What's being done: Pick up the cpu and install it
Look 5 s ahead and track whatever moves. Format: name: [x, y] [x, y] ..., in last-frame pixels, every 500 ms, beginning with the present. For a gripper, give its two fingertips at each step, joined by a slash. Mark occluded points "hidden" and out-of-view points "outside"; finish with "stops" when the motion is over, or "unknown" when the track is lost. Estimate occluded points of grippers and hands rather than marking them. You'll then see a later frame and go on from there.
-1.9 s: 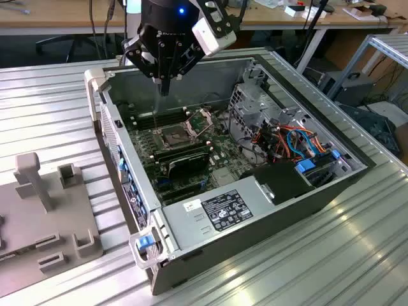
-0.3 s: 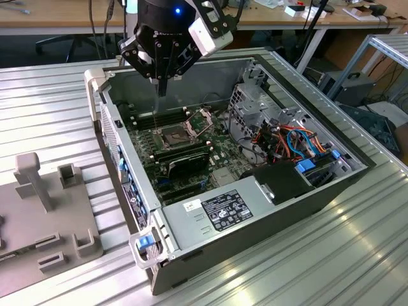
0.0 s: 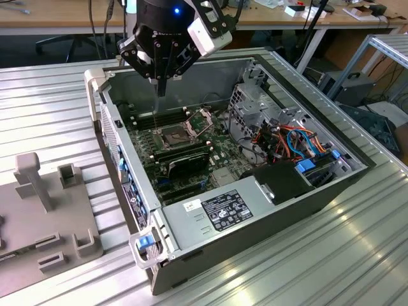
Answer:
gripper: [160, 94]/[160, 94] [160, 94]/[159, 94] [160, 94]/[159, 94] [156, 95]/[155, 95] [153, 95]/[153, 95] [153, 95]/[153, 95] [151, 96]/[150, 96] [149, 96]/[149, 96] [148, 96]/[147, 96] [146, 96]/[146, 96] [144, 97]/[144, 97]

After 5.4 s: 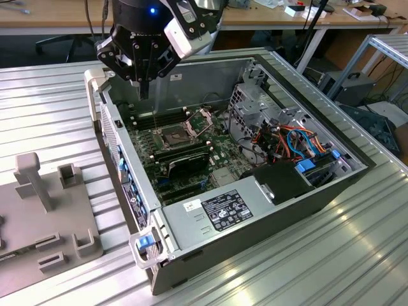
gripper: [143, 97]/[143, 97] [142, 97]/[142, 97] [141, 97]/[140, 97] [139, 98]/[138, 98] [137, 98]/[137, 98] [136, 98]/[136, 98] [135, 98]/[134, 98] [133, 99]/[133, 99] [132, 99]/[131, 99] stops

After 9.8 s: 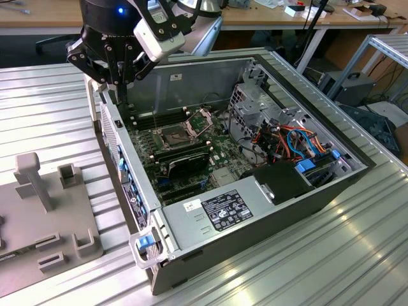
gripper: [122, 100]/[122, 100] [122, 100]/[122, 100] [120, 101]/[120, 101] [116, 101]/[116, 101] [113, 102]/[113, 102] [111, 102]/[110, 102] [108, 103]/[108, 103] [105, 103]/[105, 103] [103, 104]/[102, 104] [100, 104]/[100, 104] [98, 104]/[98, 104]

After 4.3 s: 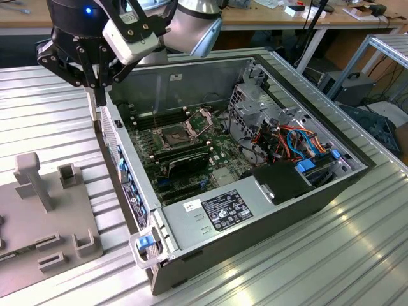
gripper: [101, 104]/[101, 104] [99, 104]/[99, 104] [97, 105]/[97, 105] [94, 105]/[94, 105] [91, 106]/[91, 106] [88, 106]/[88, 106] [85, 107]/[85, 107] [81, 107]/[81, 107] [78, 108]/[77, 108] [73, 109]/[73, 109] [70, 109]/[70, 109]

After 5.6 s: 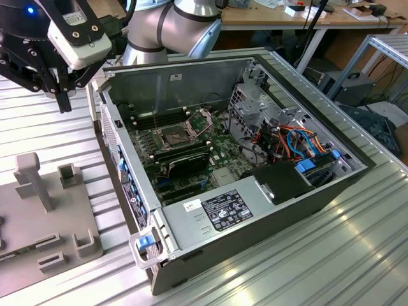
gripper: [66, 110]/[66, 110] [63, 110]/[63, 110] [59, 111]/[59, 111] [55, 112]/[55, 112] [50, 112]/[50, 113] [45, 113]/[44, 113] [41, 114]/[41, 114] [37, 115]/[37, 115] [33, 115]/[33, 115] [29, 116]/[28, 116] [25, 117]/[24, 117]

